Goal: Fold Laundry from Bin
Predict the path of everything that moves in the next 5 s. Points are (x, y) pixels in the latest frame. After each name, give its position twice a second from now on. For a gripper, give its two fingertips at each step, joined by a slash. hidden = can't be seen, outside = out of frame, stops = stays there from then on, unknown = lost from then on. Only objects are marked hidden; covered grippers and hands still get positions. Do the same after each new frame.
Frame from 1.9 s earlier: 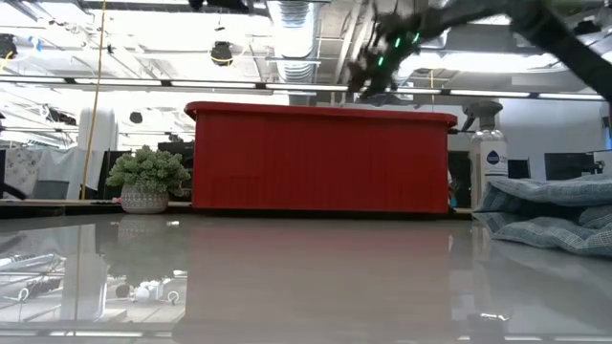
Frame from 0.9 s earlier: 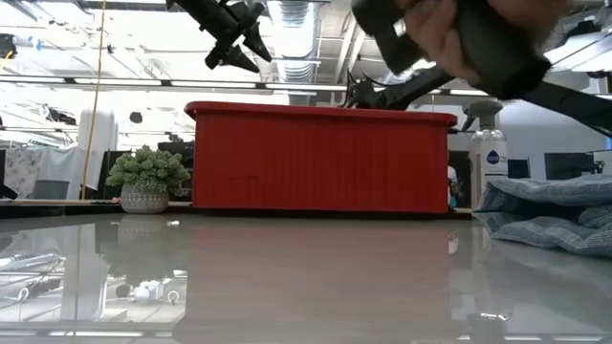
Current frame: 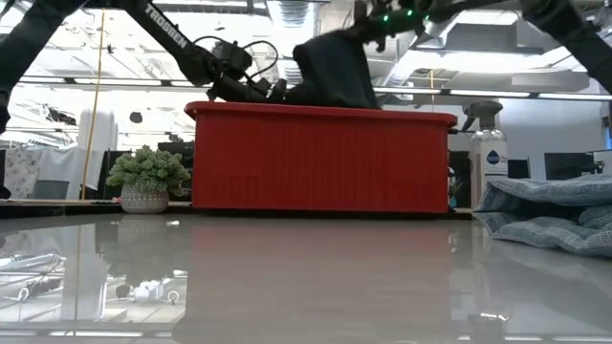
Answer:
dark blue jeans: (330, 117) (330, 108) (329, 81) (318, 46) (303, 28) (273, 62) (244, 96) (239, 116) (214, 124) (203, 124) (203, 124)
robot's left gripper: (288, 123)/(297, 115) (316, 100)/(319, 98) (305, 57)/(305, 57) outside outside outside outside outside outside outside outside
robot's right gripper: (340, 36)/(341, 37) (330, 18)/(330, 19) outside outside outside outside outside (314, 60)/(316, 69) (294, 82)/(297, 88) (290, 98)/(293, 101) (294, 108)/(296, 109)

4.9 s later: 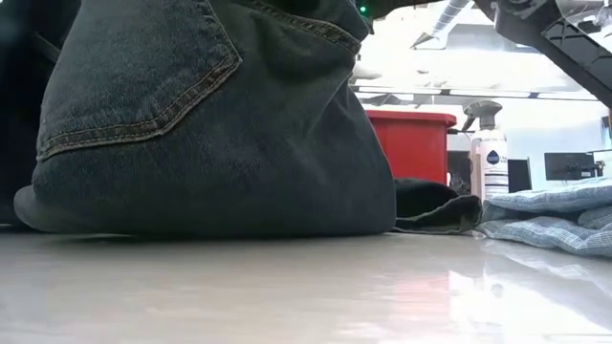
dark blue jeans: (203, 124) (203, 124) (203, 124) (206, 132) (208, 139) (211, 139) (217, 137) (241, 129) (292, 123) (323, 119) (325, 118)
robot's left gripper: outside outside outside outside outside outside outside outside outside (233, 20)/outside (222, 94)/(230, 66)
robot's right gripper: (295, 114)/(297, 116) (290, 96)/(292, 96) (280, 56)/(280, 57) outside outside outside outside outside outside outside outside

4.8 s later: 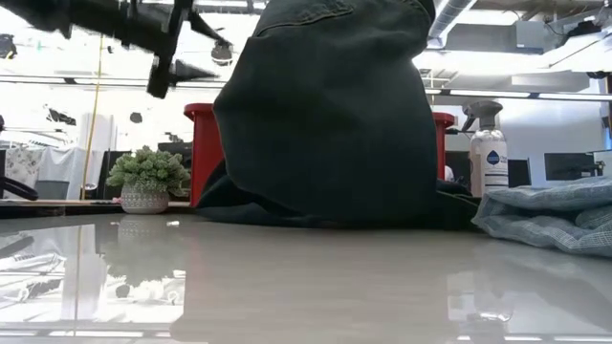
dark blue jeans: (325, 118) (325, 118) (323, 117) (321, 113) (319, 109) (316, 100) (312, 88) (305, 82) (294, 85) (305, 92) (309, 96)
robot's left gripper: (221, 76)/(232, 48) (247, 81)/(250, 49) (272, 60)/(264, 27) (298, 5)/outside outside outside outside outside outside outside outside

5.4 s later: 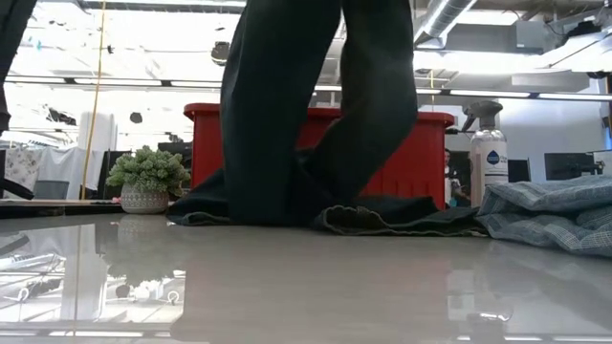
dark blue jeans: (310, 97) (310, 97) (306, 98) (306, 98) (318, 100) (318, 102) (318, 104) (298, 107) (259, 110) (239, 115) (239, 115)

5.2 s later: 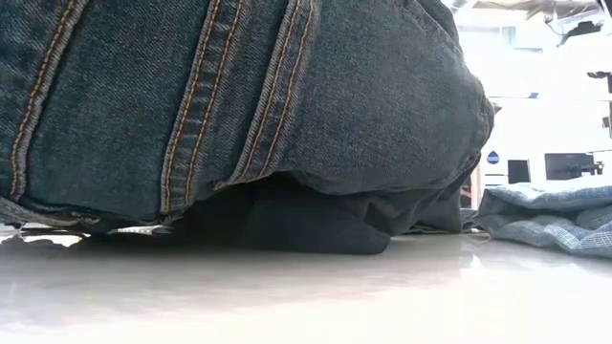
dark blue jeans: (239, 115) (239, 115) (239, 115) (236, 118) (234, 125) (261, 136) (279, 144) (282, 145) stops
robot's left gripper: outside outside outside outside (144, 54)/(168, 37) (167, 138)/(191, 124) (157, 174)/(180, 165) (155, 174)/(178, 164) (152, 175)/(176, 165) (152, 175)/(177, 164) (157, 171)/(182, 161)
robot's right gripper: (373, 26)/(373, 38) (370, 127)/(372, 134) (342, 153)/(346, 158) (346, 163)/(346, 163) (400, 57)/(401, 58) (475, 43)/(476, 43) outside/(478, 15) (336, 84)/(335, 87) (318, 199)/(315, 199) (315, 200)/(315, 200) (364, 69)/(364, 69)

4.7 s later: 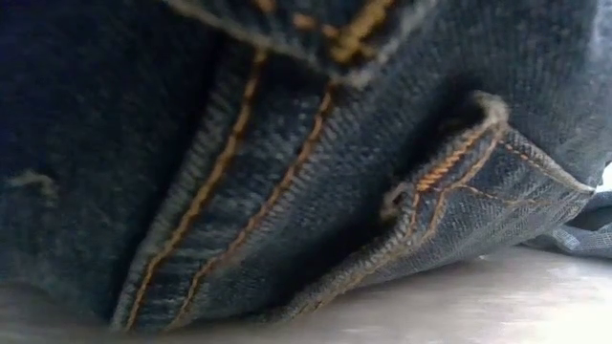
dark blue jeans: (282, 145) (287, 149) (292, 158) (296, 163) (301, 169) (304, 172) (295, 188) (278, 206) (273, 196) (273, 196) (268, 203)
folded blue plaid garment: (557, 215) (557, 215) (557, 220) hidden hidden hidden hidden (544, 233) (535, 234) stops
robot's left gripper: (155, 173)/(180, 162) (159, 174)/(183, 166) (175, 186)/(193, 183) (146, 192)/(150, 189) (183, 3)/outside (140, 1)/outside (23, 249)/(14, 243) outside (12, 160)/(12, 160) (9, 160)/(9, 160) outside
robot's right gripper: (313, 164)/(313, 164) (404, 27)/(404, 27) outside outside outside outside outside (405, 84)/(403, 85) (531, 130)/(531, 130) (581, 215)/(581, 215) outside

